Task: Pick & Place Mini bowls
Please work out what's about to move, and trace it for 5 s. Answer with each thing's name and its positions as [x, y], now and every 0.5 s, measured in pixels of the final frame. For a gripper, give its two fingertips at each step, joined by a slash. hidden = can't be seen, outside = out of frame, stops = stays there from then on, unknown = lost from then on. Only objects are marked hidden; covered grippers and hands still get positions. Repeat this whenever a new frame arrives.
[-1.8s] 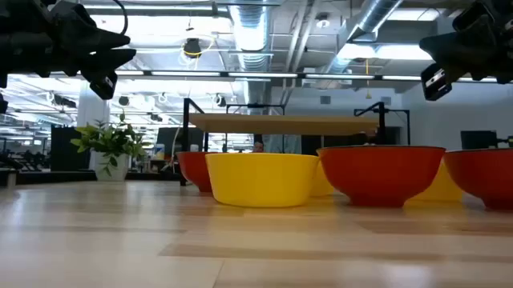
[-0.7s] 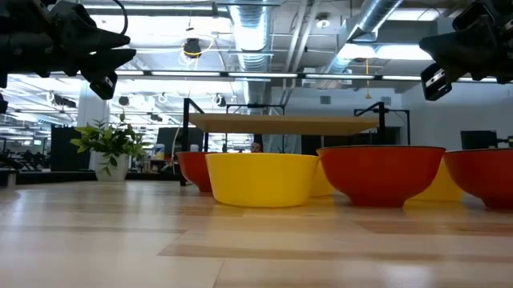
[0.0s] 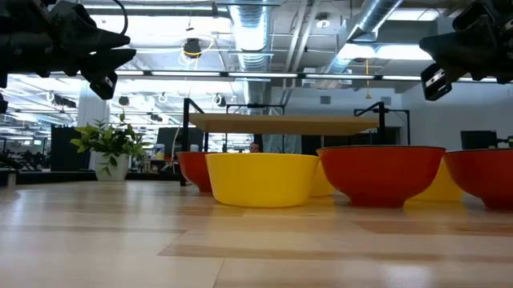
robot's left gripper: [136, 53]/[129, 43] [136, 53]/[130, 43] [136, 53]/[130, 43] [136, 21]/[130, 11] outside outside outside [175, 29]/[172, 19] [181, 43]/[177, 34] stops
robot's right gripper: [422, 46]/[422, 46] [422, 46]/[422, 46] [422, 46]/[422, 46] [415, 18]/[415, 18] outside outside [381, 17]/[381, 17] [413, 64]/[413, 64] [390, 85]/[390, 85] [364, 113]/[364, 114] [368, 138]/[364, 141]

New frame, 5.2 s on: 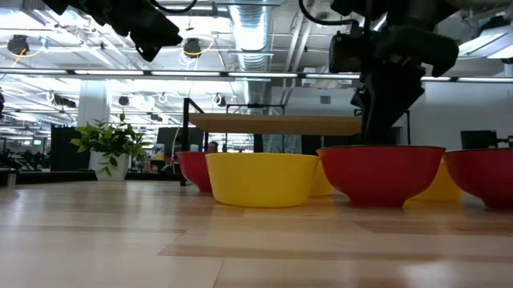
red bowl: [381, 175] [381, 175] [381, 175] [384, 176] [400, 176] [393, 141] [385, 92] [355, 51] [333, 58] [330, 73] [327, 89]
robot's left gripper: [182, 42]/[178, 34] [182, 42]/[178, 34] [182, 43]/[178, 35] [182, 43]/[178, 35] [182, 43]/[178, 35] [182, 42]/[178, 34] [183, 42]/[179, 34] [184, 41]/[180, 33] [193, 39]/[190, 35] [199, 28]/[200, 24] [206, 34]/[207, 30]
robot's right gripper: [369, 143]/[364, 146] [363, 148]/[359, 151] [368, 162]/[364, 163] [366, 162]/[365, 163] [376, 161]/[376, 161] [367, 122]/[367, 122] [357, 86]/[357, 86] [339, 54]/[339, 54] [328, 58]/[328, 58] [325, 73]/[325, 73] [326, 96]/[326, 96]

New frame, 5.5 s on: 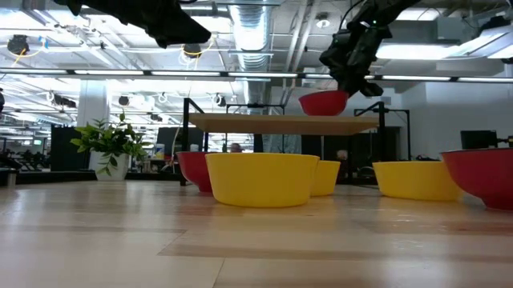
robot's left gripper: [209, 39]/[210, 36] [210, 38]/[210, 35] [210, 37]/[210, 34] [210, 37]/[210, 34] [210, 37]/[210, 34] [210, 36]/[210, 32] [210, 30]/[209, 25] [212, 27]/[210, 21] [237, 20]/[235, 10] outside [252, 40]/[250, 25]
robot's right gripper: [337, 104]/[337, 104] [335, 103]/[335, 103] [335, 103]/[337, 104] [336, 105]/[340, 107] [334, 101]/[341, 106] [345, 75]/[350, 81] [357, 35]/[359, 41] outside/[389, 7] [451, 59]/[452, 70] [510, 89]/[506, 100] outside

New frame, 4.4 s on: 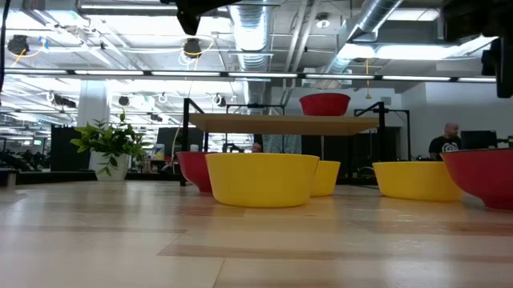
red bowl: [501, 178] [501, 178] [501, 178] [501, 178] [505, 176] [508, 173] [511, 170] [487, 94] [463, 18] [380, 10] [331, 41]
robot's left gripper: outside [254, 38]/[252, 24] [247, 31]/[244, 15] [247, 31]/[244, 14] [247, 30]/[244, 14] [247, 30]/[244, 14] [247, 30]/[244, 14] [249, 24]/[247, 6] [255, 15]/outside outside [246, 28]/[248, 21]
robot's right gripper: [510, 85]/[506, 97] outside outside outside/[508, 138] outside outside outside outside [444, 41]/[444, 41] [369, 21]/[369, 21] [342, 56]/[342, 56]

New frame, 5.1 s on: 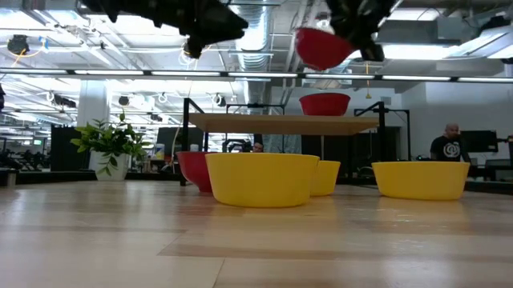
red bowl: [323, 49] [313, 61] [320, 73] [317, 75] [345, 56] [341, 66] [330, 84] [327, 92] stops
robot's left gripper: [245, 36]/[247, 29] [241, 53]/[243, 47] stops
robot's right gripper: [334, 60]/[334, 60] [326, 68]/[326, 68] [331, 79]/[331, 79] [330, 78]/[330, 78] [360, 60]/[360, 60] [354, 70]/[354, 70] [340, 87]/[340, 87] [341, 94]/[341, 94] stops

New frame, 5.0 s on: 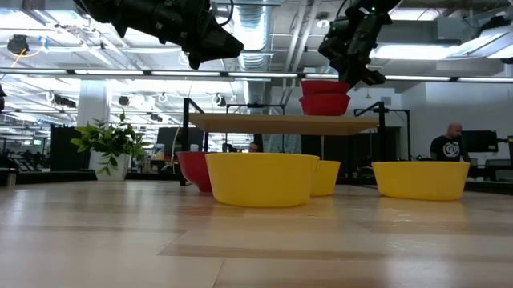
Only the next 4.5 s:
robot's right gripper: [339, 95]/[340, 95] [339, 95]/[339, 95] [338, 94]/[341, 96] [339, 95]/[342, 97] [340, 97]/[343, 98] [340, 96]/[342, 97] [337, 93]/[343, 97] [339, 85]/[344, 87] [348, 83]/[351, 81] [355, 89]/[358, 86]

